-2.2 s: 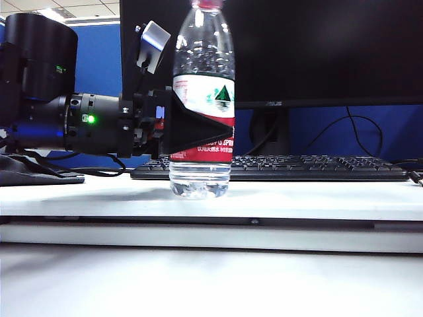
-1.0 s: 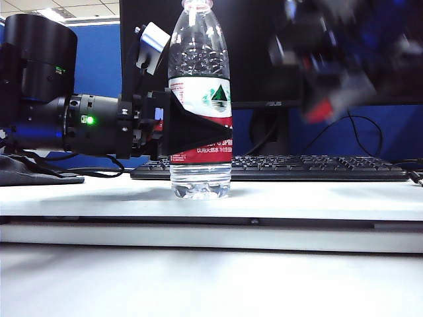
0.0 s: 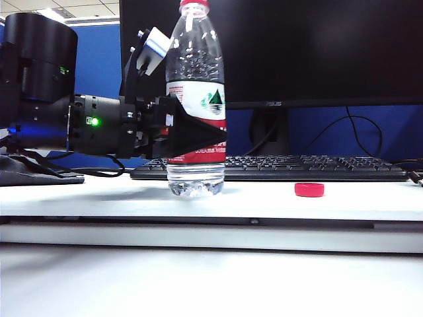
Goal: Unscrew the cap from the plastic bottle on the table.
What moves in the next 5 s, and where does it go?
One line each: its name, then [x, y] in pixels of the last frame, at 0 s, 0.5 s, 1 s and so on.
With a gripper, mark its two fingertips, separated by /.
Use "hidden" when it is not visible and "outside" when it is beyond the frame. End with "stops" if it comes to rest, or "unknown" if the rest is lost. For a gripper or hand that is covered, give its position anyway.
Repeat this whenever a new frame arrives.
left gripper: [227, 136]/[211, 139] [222, 139]/[201, 141] [215, 167]/[188, 164] [216, 129]/[189, 133] [217, 91]/[189, 101] outside outside outside outside outside outside

